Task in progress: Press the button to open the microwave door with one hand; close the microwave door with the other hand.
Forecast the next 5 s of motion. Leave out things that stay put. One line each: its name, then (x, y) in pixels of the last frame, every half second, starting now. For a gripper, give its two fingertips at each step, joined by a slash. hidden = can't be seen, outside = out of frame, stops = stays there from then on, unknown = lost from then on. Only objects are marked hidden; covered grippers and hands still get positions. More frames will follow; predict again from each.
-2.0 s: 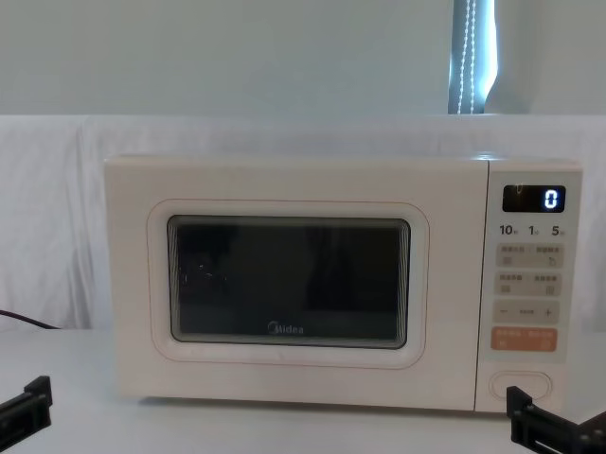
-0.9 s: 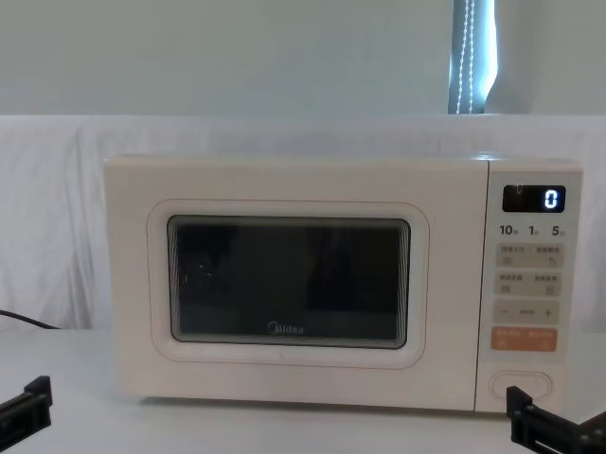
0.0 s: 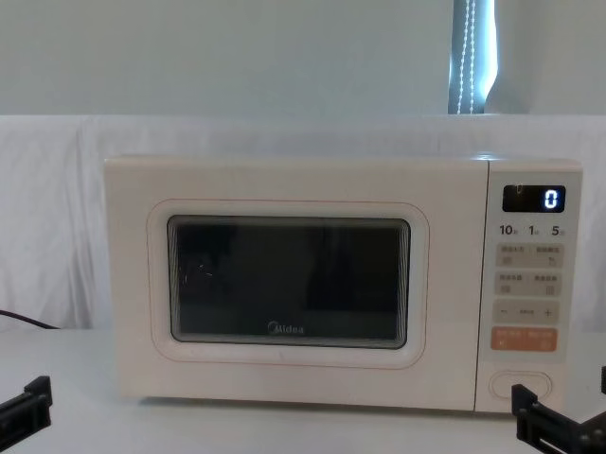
right gripper: (518, 394)/(604, 378) (540, 391)/(587, 381) (557, 390)/(578, 385) (561, 384)/(570, 381) (548, 372)/(558, 369) (530, 371)/(540, 368) (513, 376)/(523, 374) (512, 386)/(521, 385) (512, 388)/(522, 386) (510, 386)/(520, 385) (515, 384)/(525, 382)

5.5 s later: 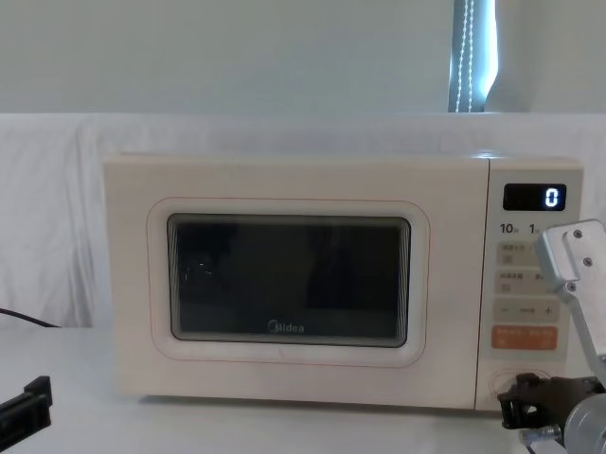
cream microwave door with window: (295, 282) (295, 282) (295, 282) (295, 282) (293, 287) (272, 311) (189, 323) (146, 323) stops
right gripper: (520, 382)/(529, 380) (522, 381)/(531, 379) (525, 385)/(534, 383) (521, 385)/(530, 383) (517, 383)/(526, 381) (513, 381)/(522, 379) (512, 376)/(521, 374) (513, 372)/(523, 370) (530, 369)/(543, 367) (566, 357)/(588, 356) (587, 358)/(604, 355)

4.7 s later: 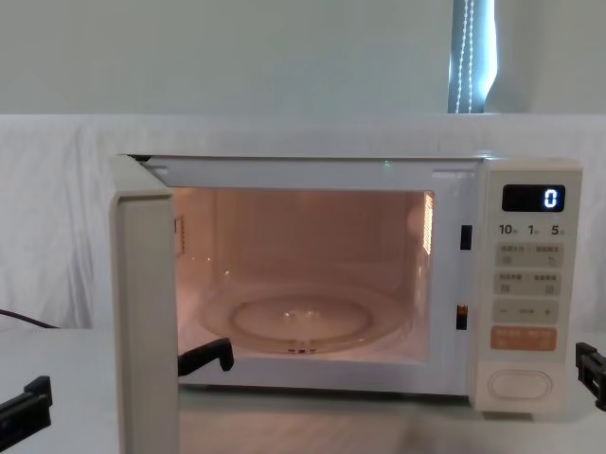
left gripper: (45, 386)/(0, 383) (45, 386)/(0, 383) (45, 386)/(0, 383) (45, 386)/(0, 383) (45, 386)/(0, 383) (45, 386)/(0, 383) (38, 386)/(0, 383) (16, 386)/(0, 385) (0, 388)/(0, 387) outside outside
right gripper: (580, 353)/(604, 351) (591, 362)/(604, 358) outside outside outside outside outside outside outside outside outside

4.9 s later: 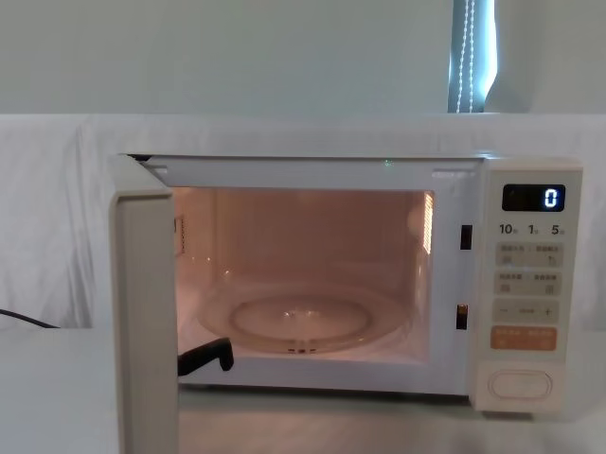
cream microwave door with window: (143, 324) (143, 324) (172, 324) (202, 324) (231, 323) (265, 318) (283, 311) (294, 304) (298, 297) (299, 289) (298, 285)
left gripper: outside (6, 255)/(0, 253) (74, 243)/(67, 240) (142, 231)/(134, 228) (210, 219)/(202, 216) (249, 212)/(241, 209) (283, 207)/(274, 204) (314, 201)/(306, 198) (330, 192)/(321, 190) (336, 189)/(328, 187) (341, 186)/(332, 184)

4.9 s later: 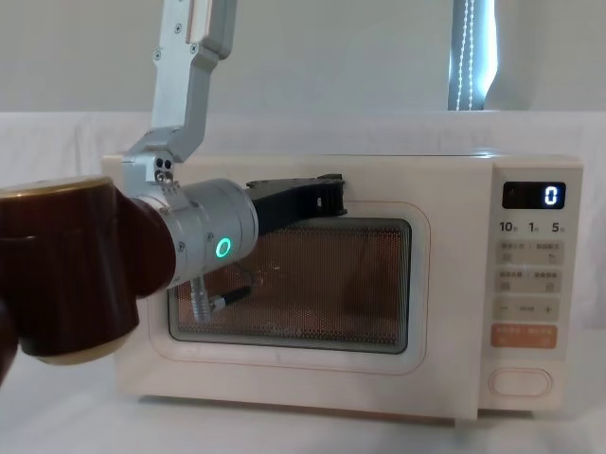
left gripper: (340, 185)/(331, 184) (345, 187)/(336, 185) (340, 188)/(331, 186) (334, 189)/(326, 188) (320, 190)/(311, 188) (292, 190)/(282, 189) (264, 190)/(253, 189) (213, 208)/(187, 207) (158, 245)/(102, 243) (123, 296)/(29, 291) (120, 305)/(27, 301)

